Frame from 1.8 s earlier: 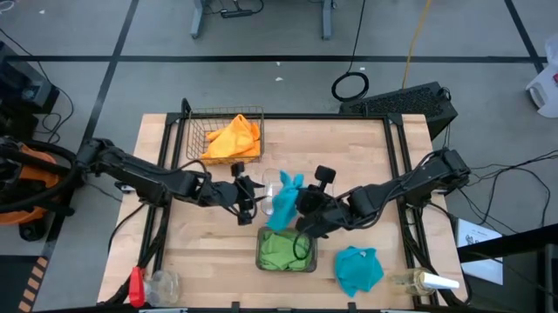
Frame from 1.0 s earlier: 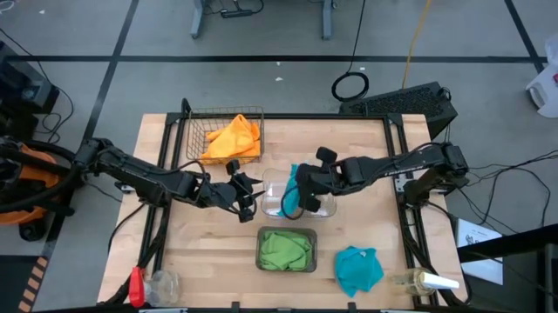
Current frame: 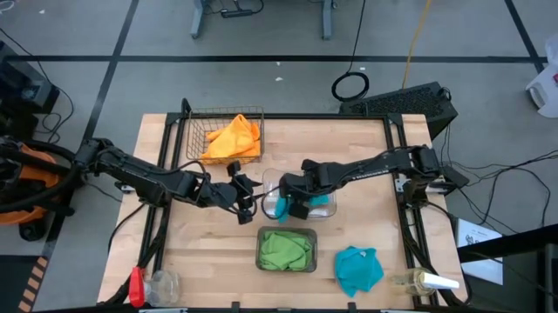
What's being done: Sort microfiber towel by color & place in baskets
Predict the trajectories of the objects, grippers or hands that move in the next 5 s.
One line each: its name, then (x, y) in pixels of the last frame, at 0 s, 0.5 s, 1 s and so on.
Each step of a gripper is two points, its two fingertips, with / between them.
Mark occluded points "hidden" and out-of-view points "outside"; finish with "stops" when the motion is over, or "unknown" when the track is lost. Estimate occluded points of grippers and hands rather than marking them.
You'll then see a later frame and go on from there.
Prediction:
robot's left gripper: (262, 185)/(264, 194) (263, 187)/(265, 196) (262, 187)/(264, 197) (261, 194)/(262, 204) (261, 194)/(262, 204) (260, 194)/(262, 204) (261, 194)/(263, 203) (261, 194)/(263, 203) (260, 200)/(262, 209) stops
robot's right gripper: (297, 190)/(297, 190) (293, 192)/(293, 191) (293, 196)/(294, 195) (294, 201)/(295, 200) (295, 199)/(299, 196) (311, 209)/(317, 202) (336, 256)/(341, 246) (338, 277)/(342, 264) (346, 272)/(350, 255) (350, 270)/(354, 257) (352, 265)/(352, 264)

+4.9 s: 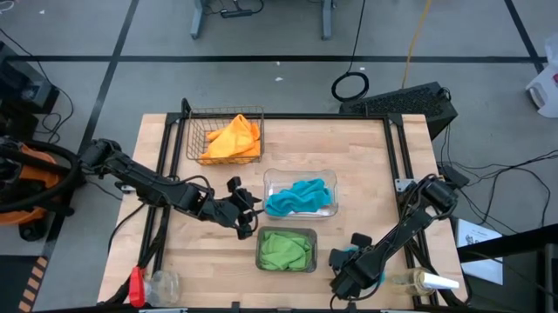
teal microfiber towel: (359, 269) (341, 263) (317, 220) (301, 190) (299, 191) (296, 193) (294, 193) (295, 195) stops
robot's left gripper: (262, 201)/(264, 210) (265, 201)/(267, 211) (277, 204)/(278, 215) (281, 193)/(282, 204) (281, 193)/(282, 204) (276, 189)/(278, 199) (271, 187)/(272, 197) (270, 182)/(271, 192) stops
robot's right gripper: (352, 264)/(353, 263) (340, 262)/(340, 261) (315, 216)/(315, 216) (296, 190)/(296, 190) (294, 193)/(294, 192) (297, 190)/(297, 190) (292, 187)/(292, 186) (296, 189)/(296, 189) (296, 194)/(296, 194) (293, 197)/(293, 192) (291, 196)/(292, 186)

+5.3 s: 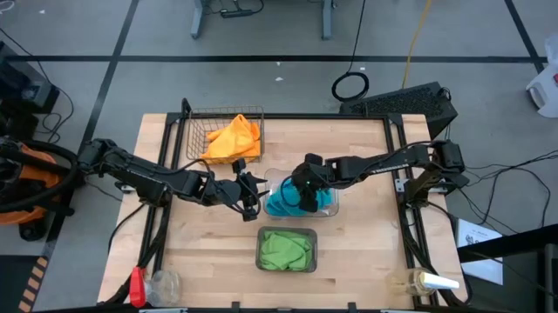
robot's left gripper: (267, 181)/(269, 191) (267, 181)/(269, 191) (266, 181)/(268, 191) (270, 177)/(272, 187) (261, 174)/(262, 179) (260, 181)/(261, 182) (252, 192)/(252, 193) (242, 192)/(242, 193) (238, 192)/(238, 193) (238, 193)/(238, 194) (236, 196)/(236, 197)
robot's right gripper: (297, 190)/(298, 182) (297, 189)/(297, 189) (287, 190)/(287, 190) (288, 182)/(288, 182) (318, 184)/(318, 184) (326, 190)/(326, 190) (327, 193)/(327, 193) (329, 197)/(329, 197) (337, 198)/(337, 198) (341, 200)/(341, 200) (342, 200)/(342, 200)

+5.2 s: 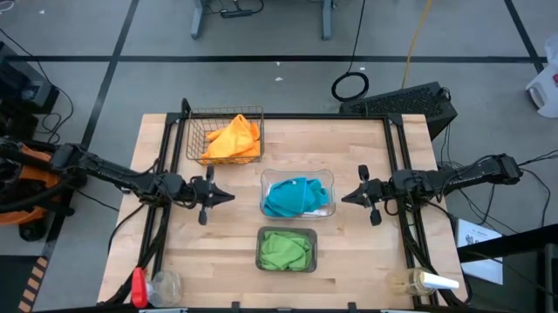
robot's left gripper: (235, 198)/(235, 199) (229, 197)/(229, 198) (226, 197)/(226, 198) (225, 196)/(225, 196) (223, 193)/(223, 194) (218, 191)/(218, 191) (218, 192)/(218, 192) (217, 195)/(217, 195) (219, 189)/(219, 189) stops
robot's right gripper: (342, 200)/(342, 200) (342, 201)/(342, 201) (344, 204)/(344, 204) (347, 201)/(347, 201) (352, 198)/(352, 198) stops

